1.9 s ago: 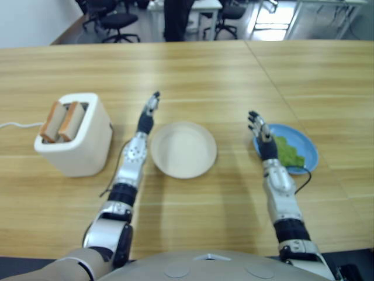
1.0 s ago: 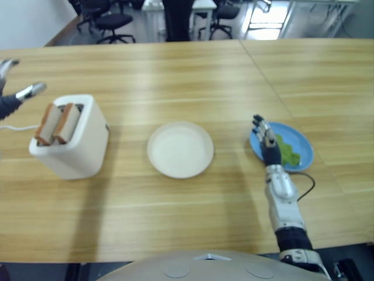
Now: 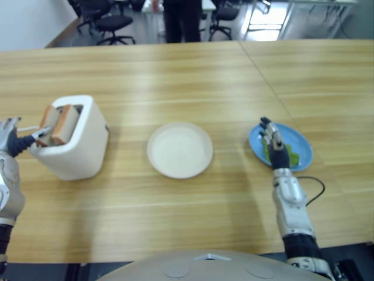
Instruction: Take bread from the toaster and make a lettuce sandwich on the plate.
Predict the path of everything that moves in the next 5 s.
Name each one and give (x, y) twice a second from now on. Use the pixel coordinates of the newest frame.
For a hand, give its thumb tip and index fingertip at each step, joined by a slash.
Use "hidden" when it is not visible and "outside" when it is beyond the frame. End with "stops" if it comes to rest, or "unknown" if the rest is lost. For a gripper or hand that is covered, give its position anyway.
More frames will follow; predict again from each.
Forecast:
white bread slice: (49, 126) (48, 125) (43, 114) (33, 72) (75, 75) (191, 146) (188, 149) (186, 151) (183, 154) stops
white bread slice: (67, 125) (65, 125) (62, 125) (69, 123) (74, 122) stops
left robot hand: (51, 128)/(20, 119) (51, 131)/(23, 119) (47, 131)/(32, 113) (26, 82)/(17, 72) (62, 77)/(56, 70) (183, 137)/(176, 128) (182, 140)/(172, 125) (180, 142)/(168, 123) stops
right robot hand: (270, 128)/(262, 118) (270, 130)/(263, 120) (271, 131)/(264, 122) (273, 132)/(265, 122) (273, 132)/(265, 122) (270, 131)/(262, 122) (276, 133)/(276, 118) (282, 136)/(290, 114) (288, 138)/(304, 111) (286, 164)/(293, 139) (287, 163)/(292, 143)

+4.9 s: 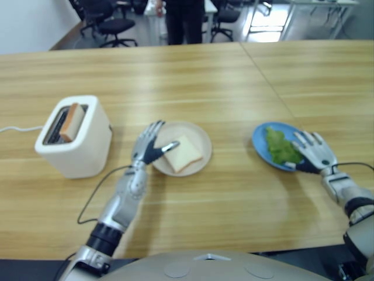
green lettuce leaf: (282, 147) (290, 143) (256, 142) (221, 142) (187, 142) stops
blue plate: (284, 146) (293, 143) (293, 144) stops
left robot hand: (179, 143)/(165, 122) (179, 143)/(165, 123) (166, 137)/(156, 120) (154, 130)/(147, 118) (141, 123)/(138, 115) (146, 125)/(142, 117) (147, 126)/(144, 119) (151, 123)/(144, 109) (113, 100)/(88, 66) (83, 116)/(58, 97) (72, 126)/(56, 116)
right robot hand: (285, 164)/(292, 142) (295, 160)/(293, 148) (262, 156)/(260, 145) (230, 153)/(228, 142) (198, 150)/(195, 139) (196, 156)/(195, 139) (195, 159)/(193, 130) (227, 140)/(232, 96) (270, 125)/(278, 91) (281, 126)/(290, 98) (281, 128)/(291, 101)

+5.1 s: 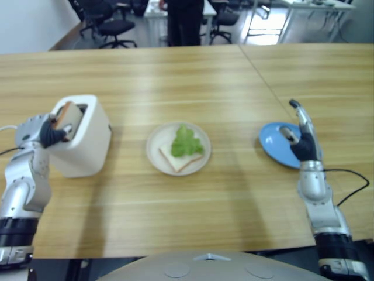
white bread slice: (183, 154) (183, 154) (183, 154) (183, 154) (183, 154) (180, 156) (177, 159) (178, 163) (180, 165) (179, 161) (178, 144)
white bread slice: (68, 122) (114, 118) (160, 114) (182, 132) (185, 142) (182, 145) (179, 149) (180, 153) (184, 155) (183, 151) (181, 135)
green lettuce leaf: (188, 143) (188, 143) (188, 143) (190, 144) (191, 148) (187, 152) (182, 156) (183, 160) (188, 162) (187, 158) (184, 142)
beige plate: (181, 149) (181, 149) (181, 149) (182, 149) (182, 149) (179, 151) (175, 153) (176, 157) (178, 159) (177, 155) (177, 140)
left robot hand: (70, 127)/(56, 118) (110, 119)/(98, 112) (149, 111)/(141, 106) (171, 125)/(164, 120) (176, 135)/(168, 129) (172, 134)/(166, 128) (168, 132)/(163, 126) (146, 98)/(133, 81) (153, 154)/(156, 145) (141, 205)/(144, 194) (155, 174)/(155, 166)
right robot hand: (281, 129)/(291, 101) (279, 129)/(289, 103) (277, 130)/(287, 105) (270, 131)/(279, 106) (225, 150)/(227, 118) (200, 166)/(198, 135) (182, 181)/(177, 152) (185, 178)/(180, 153) (210, 159)/(207, 148) (214, 212)/(210, 200) (200, 178)/(196, 169)

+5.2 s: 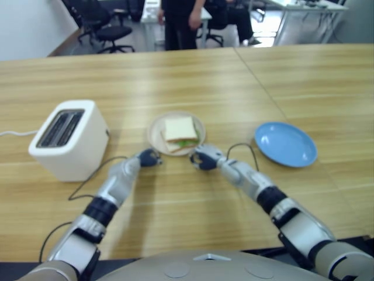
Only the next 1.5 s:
white bread slice: (178, 138) (180, 135) (182, 133) (183, 132)
green lettuce leaf: (183, 135) (185, 133) (187, 131) (188, 129)
beige plate: (176, 133) (178, 131) (180, 129) (181, 127)
blue plate: (286, 145) (289, 145) (292, 146) (295, 147)
left robot hand: (161, 162)/(159, 154) (155, 141)/(154, 132) (148, 119)/(148, 111) (143, 102)/(144, 94)
right robot hand: (194, 164)/(191, 156) (211, 148)/(207, 139) (229, 131)/(223, 121) (243, 117)/(236, 107)

